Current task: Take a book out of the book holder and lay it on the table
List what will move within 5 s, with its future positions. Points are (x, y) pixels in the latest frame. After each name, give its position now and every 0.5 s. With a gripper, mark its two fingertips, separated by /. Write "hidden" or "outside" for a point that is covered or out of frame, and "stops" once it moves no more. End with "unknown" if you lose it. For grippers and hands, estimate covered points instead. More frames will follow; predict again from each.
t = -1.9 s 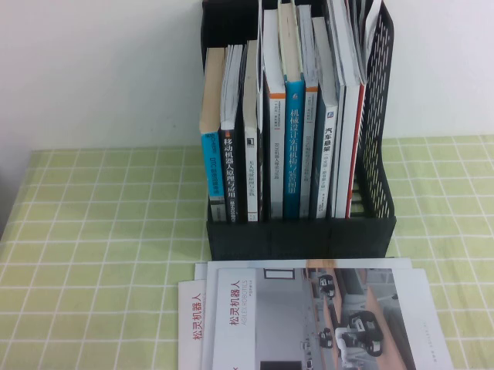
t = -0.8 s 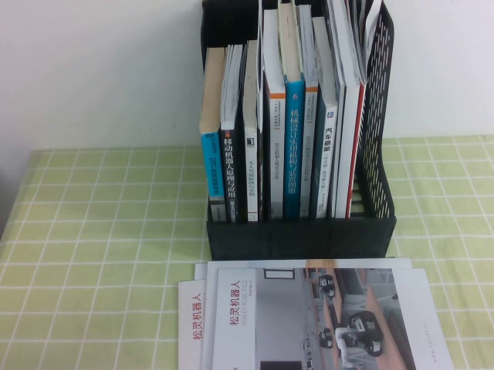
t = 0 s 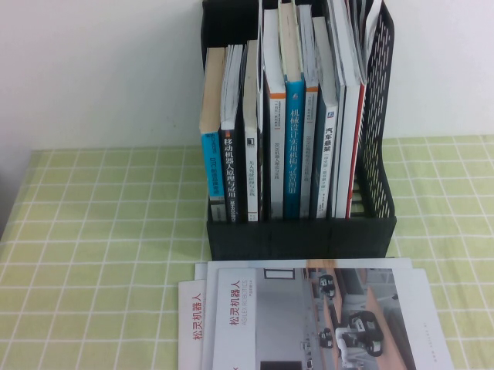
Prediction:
thin red and white booklet: (357, 116) (357, 116) (357, 116) (357, 116) (357, 116) (356, 116) (355, 116) (353, 116) (362, 116) (378, 118) (378, 126)
robot's left gripper: outside outside outside (19, 167)/(19, 167) (239, 95)/(239, 95) (379, 84)/(379, 84) (363, 91)/(363, 91) (355, 89)/(355, 89) (352, 86)/(352, 86) (351, 81)/(351, 81) (351, 81)/(351, 81)
robot's right gripper: outside outside outside outside (413, 143)/(413, 143) (393, 129)/(413, 120) (360, 138)/(380, 125) (340, 120)/(359, 106) (355, 113)/(377, 98) (374, 127)/(389, 118) (384, 116)/(393, 110)

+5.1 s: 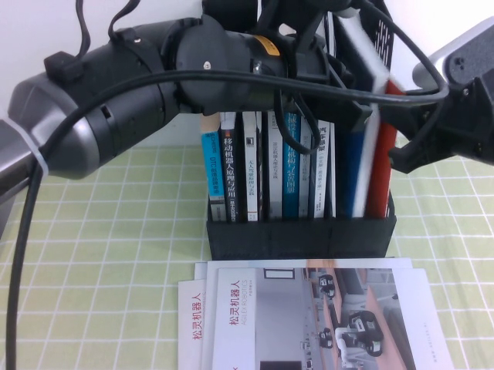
thin red and white booklet: (378, 128) (374, 129) (388, 98) (401, 66) (376, 94) (346, 290) (369, 277) (401, 200) hidden hidden (351, 328)
robot's left gripper: (351, 81)/(351, 81) (351, 87)/(351, 87) (342, 83)/(342, 83) (261, 42)/(262, 42) (42, 42)/(42, 42) outside outside outside outside outside outside
robot's right gripper: (382, 109)/(390, 104) (382, 110)/(384, 109) (377, 95)/(378, 94) outside (379, 5)/(379, 2) (275, 275)/(275, 272) (317, 226)/(317, 224) (254, 264)/(254, 263) (253, 340)/(255, 306) outside/(177, 333) outside

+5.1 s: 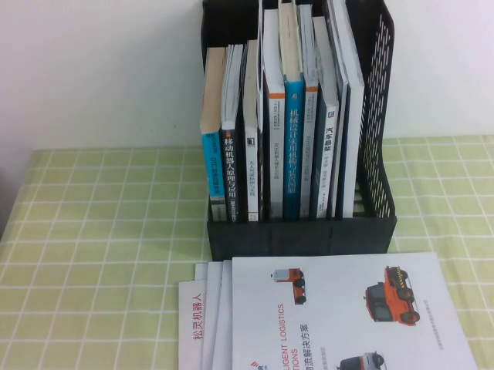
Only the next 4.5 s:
robot's left gripper: outside (11, 356)/(11, 356) (10, 362)/(10, 362) outside outside outside outside stops

